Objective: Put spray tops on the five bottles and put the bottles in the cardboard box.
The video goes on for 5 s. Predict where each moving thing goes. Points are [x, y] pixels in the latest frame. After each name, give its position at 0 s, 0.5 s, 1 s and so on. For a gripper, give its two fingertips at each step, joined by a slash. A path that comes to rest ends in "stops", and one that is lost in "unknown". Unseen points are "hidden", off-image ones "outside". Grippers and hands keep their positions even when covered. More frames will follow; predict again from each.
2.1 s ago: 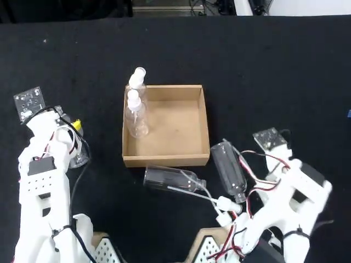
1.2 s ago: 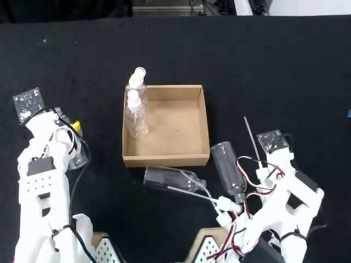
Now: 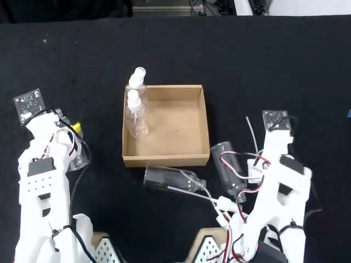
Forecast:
white spray top with tube: [260, 167] [274, 170] hidden [296, 178] [296, 178] [296, 178] [296, 179] [296, 182] [304, 191] [309, 211] [308, 214]
right gripper: [253, 173]/[272, 173] [266, 176]/[284, 178] [279, 176]/[295, 185] [282, 185]/[297, 175] [283, 185]/[298, 176] [283, 185]/[298, 178] [286, 193]/[293, 176] [285, 197]/[288, 181] [291, 192]/[304, 184] [296, 203]/[310, 199] [295, 209]/[308, 201]

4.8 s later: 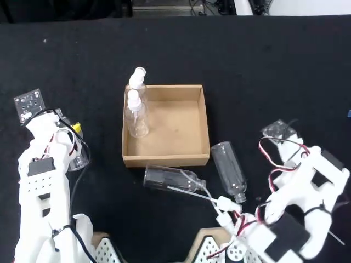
clear plastic bottle: [70, 142] [70, 142] [70, 142] [70, 142] [70, 142] [68, 142] [63, 137] [58, 131] [54, 125] [101, 136] [102, 140]
white spray top with tube: [308, 212] [308, 216] hidden hidden hidden [283, 148] [241, 113] [188, 70] [175, 51] [175, 51] [168, 47]
left gripper: [55, 135]/[78, 123] [55, 135]/[78, 123] [55, 135]/[78, 123] [55, 135]/[78, 123] [55, 135]/[78, 123] [51, 132]/[76, 123] [45, 126]/[71, 117] [38, 119]/[66, 109] [33, 112]/[62, 102] [89, 122]/[116, 122] [89, 127]/[117, 127]
right gripper: [295, 207]/[308, 198] [294, 212]/[307, 204] [296, 205]/[310, 201] [297, 203]/[311, 202] [298, 200]/[312, 198] [278, 152]/[295, 151] [229, 108]/[251, 103] [173, 68]/[201, 58] [158, 49]/[188, 38] [158, 49]/[188, 38] [152, 40]/[183, 34]

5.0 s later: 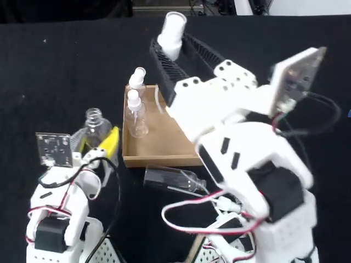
clear plastic bottle: [102, 140] [134, 152] [157, 148] [155, 146] [153, 143] [153, 143] [153, 144] [153, 143] [148, 139] [140, 134] [136, 129]
white spray top with tube: [168, 47] [164, 44] [183, 56] [168, 56] [154, 56] [153, 73] [153, 91] [153, 106] [148, 109] [138, 105] [131, 100]
left gripper: [89, 127]/[117, 127] [126, 133]/[151, 142] [150, 129]/[175, 140] [147, 123]/[174, 135] [145, 117]/[172, 130] [145, 116]/[171, 131] [145, 116]/[172, 130] [144, 116]/[173, 127] [139, 115]/[168, 123] [130, 110]/[160, 116] [124, 103]/[155, 108]
right gripper: [152, 40]/[183, 34] [149, 37]/[178, 31] [167, 49]/[201, 44] [153, 50]/[184, 43] [139, 51]/[166, 42] [140, 70]/[164, 61] [166, 88]/[183, 81] [208, 101]/[215, 98] [229, 118]/[232, 117] [232, 125]/[235, 124] [232, 125]/[235, 124]

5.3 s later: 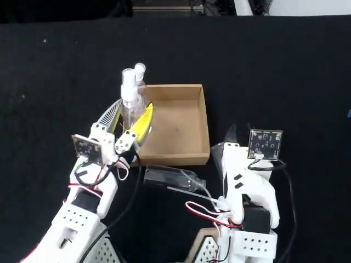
clear plastic bottle: [135, 124] [135, 128] [136, 130] [135, 131] [133, 132] [134, 130] [134, 133] [117, 133] [67, 130] [17, 130] [18, 138]
white spray top with tube: [129, 95] [134, 98] [135, 100] [134, 102] [131, 104] [130, 102] [131, 104] [109, 102] [87, 98] hidden [1, 109]
left gripper: [123, 99]/[152, 102] [126, 105]/[153, 109] [126, 110]/[153, 114] [126, 115]/[152, 118] [124, 116]/[150, 119] [123, 114]/[149, 116] [123, 116]/[151, 119] [102, 117]/[132, 117] [49, 119]/[76, 110] [0, 122]/[18, 105] [0, 124]/[18, 109]

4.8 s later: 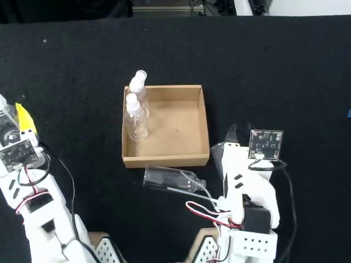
clear plastic bottle: [16, 133] [20, 146] [21, 153] [21, 154] [20, 155] [20, 155] [19, 155] [19, 155] [19, 155] [19, 154] [22, 153]
white spray top with tube: [1, 103] [1, 118] [2, 127] [1, 129] [1, 134] stops
left gripper: [0, 118]/[16, 103] [0, 133]/[20, 119] [0, 141]/[22, 128] [0, 143]/[21, 128] [0, 146]/[26, 129] [0, 144]/[30, 123] [0, 142]/[23, 118] [0, 141]/[15, 116] [0, 136]/[25, 115] [0, 138]/[26, 118] [0, 139]/[29, 122]

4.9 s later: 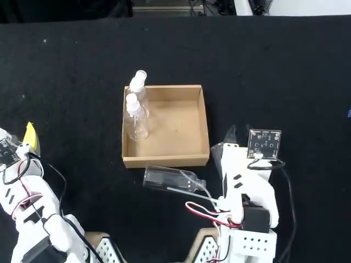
clear plastic bottle: [22, 153] [22, 153] [21, 153] [20, 153] [19, 153] [26, 150] [46, 141] [69, 134] [104, 135] [117, 137] [130, 139]
white spray top with tube: [2, 135] [2, 135] [1, 136] [1, 136] [1, 136] [8, 132] [28, 122] [51, 114] [89, 114] [104, 115] [119, 116]
left gripper: [0, 140]/[30, 122] [0, 139]/[29, 121] [0, 137]/[26, 117] [0, 138]/[22, 121] [0, 140]/[18, 124] [7, 137]/[26, 123] [24, 126]/[50, 116] [45, 117]/[77, 111] [83, 116]/[117, 115] [97, 114]/[132, 115] [112, 112]/[148, 114]

